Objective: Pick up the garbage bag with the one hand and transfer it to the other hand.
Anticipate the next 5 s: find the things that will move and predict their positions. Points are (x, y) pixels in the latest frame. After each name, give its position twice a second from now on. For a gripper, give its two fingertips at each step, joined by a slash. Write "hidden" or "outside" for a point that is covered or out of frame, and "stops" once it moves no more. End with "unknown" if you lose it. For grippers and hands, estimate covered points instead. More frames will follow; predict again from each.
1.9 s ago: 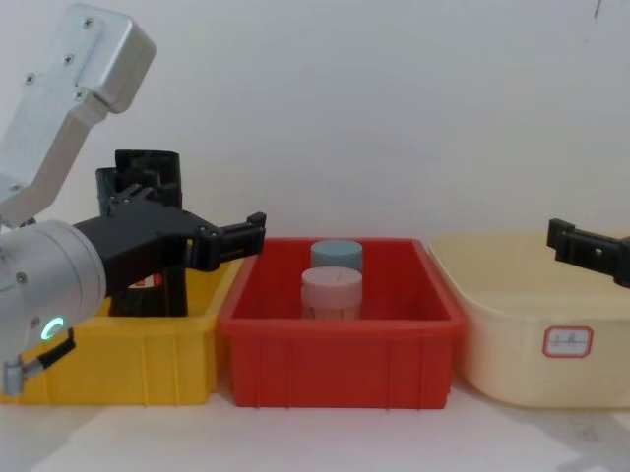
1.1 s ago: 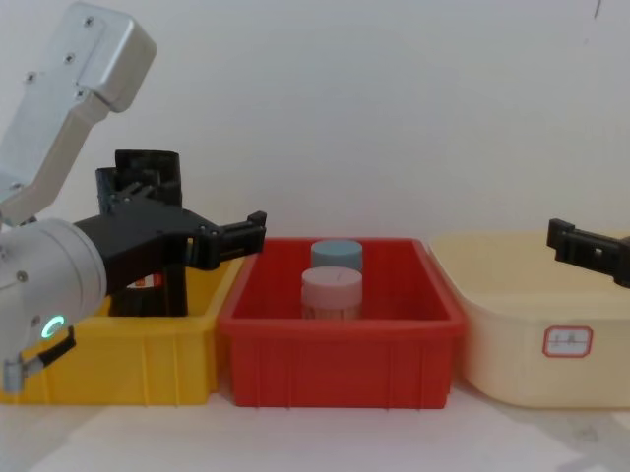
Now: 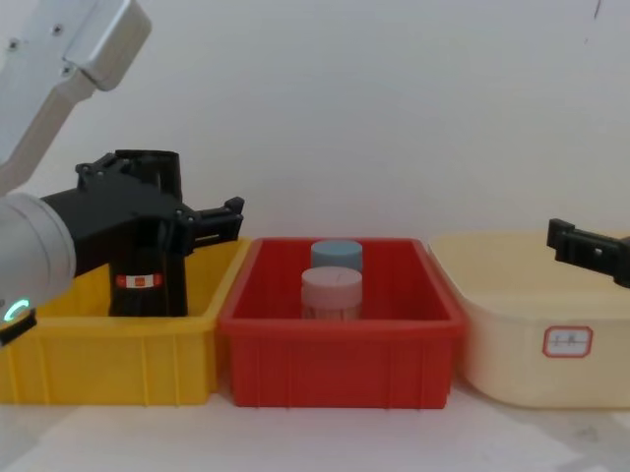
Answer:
black garbage bag roll: (136, 264) (136, 264) (136, 264) (136, 264) (136, 264) (141, 262) (144, 243) (168, 174) (241, 104) (340, 72) (432, 69)
left gripper: (238, 217)/(146, 172) (213, 231)/(113, 183) (178, 235)/(80, 192) (161, 231)/(64, 196) (167, 222)/(78, 195) (183, 208)/(118, 189) (181, 183)/(128, 169) (204, 115)/(151, 101) (278, 31)/(225, 18) (375, 3)/(324, 0) (469, 0)/(418, 0)

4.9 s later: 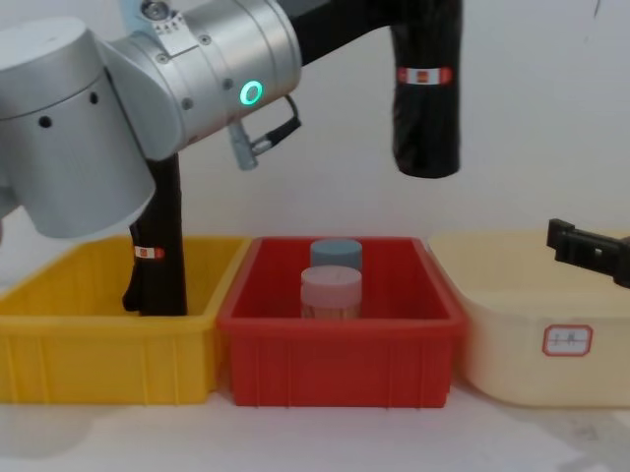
black garbage bag roll: (426, 66) (456, 81) (450, 90) (447, 94) (447, 95) (447, 95) (447, 95) (448, 95) (449, 94) (474, 88) (553, 107)
left gripper: (463, 0)/(411, 0) (494, 0)/(443, 0) (490, 0)/(439, 0) (488, 0)/(436, 0) (487, 1)/(436, 0) (487, 1)/(436, 0) (487, 1)/(436, 0) (487, 1)/(436, 0) (491, 0)/(434, 0) (506, 0)/(422, 0) (510, 0)/(418, 0)
right gripper: (554, 236)/(628, 219) (554, 236)/(628, 219) (535, 229)/(625, 212) (468, 231)/(560, 206) (432, 210)/(522, 181) (411, 186)/(499, 158) (402, 168)/(488, 144) (411, 163)/(467, 147) (414, 161)/(462, 147) (439, 154)/(486, 142) (520, 176)/(569, 164)

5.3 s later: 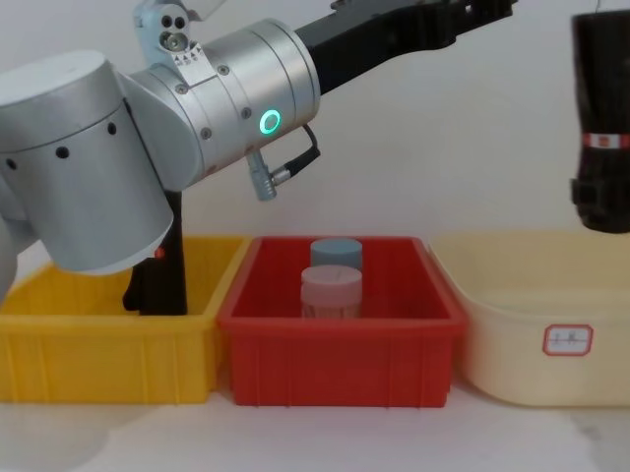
left gripper: (510, 0)/(418, 0) (510, 0)/(418, 0) (510, 0)/(418, 0) (510, 0)/(418, 0) (506, 1)/(414, 0) (447, 1)/(355, 0) (353, 0)/(261, 0) (272, 2)/(181, 0) (235, 4)/(144, 0) (226, 4)/(135, 0) (224, 4)/(133, 0)
right gripper: (576, 194)/(625, 182) outside outside outside (594, 89)/(628, 89) (536, 107)/(600, 105) (472, 156)/(549, 148) (426, 173)/(506, 163) (374, 198)/(455, 183) (323, 245)/(408, 222) (306, 265)/(388, 240)

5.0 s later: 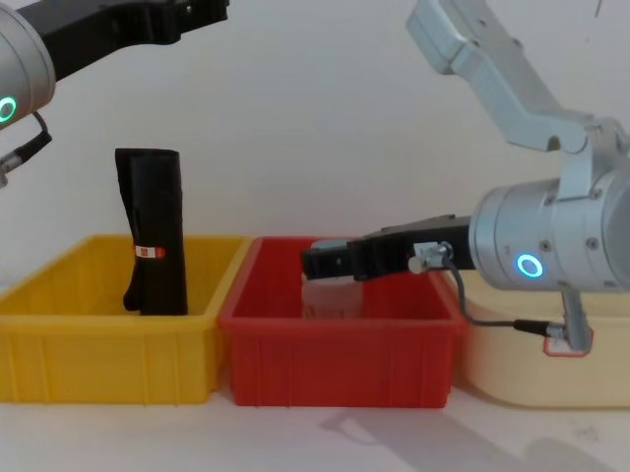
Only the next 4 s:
pink-lidded toothpick jar: (332, 317) (332, 317) (335, 315) (343, 306) (372, 242) (445, 183) (518, 193) (546, 258) (552, 286)
right gripper: (306, 265)/(388, 240) (298, 283)/(377, 260) (300, 292)/(363, 273) (309, 286)/(351, 270) (340, 219)/(384, 206) (414, 159)/(460, 150) (487, 170)/(533, 163) (509, 222)/(566, 214) (508, 231)/(581, 221)

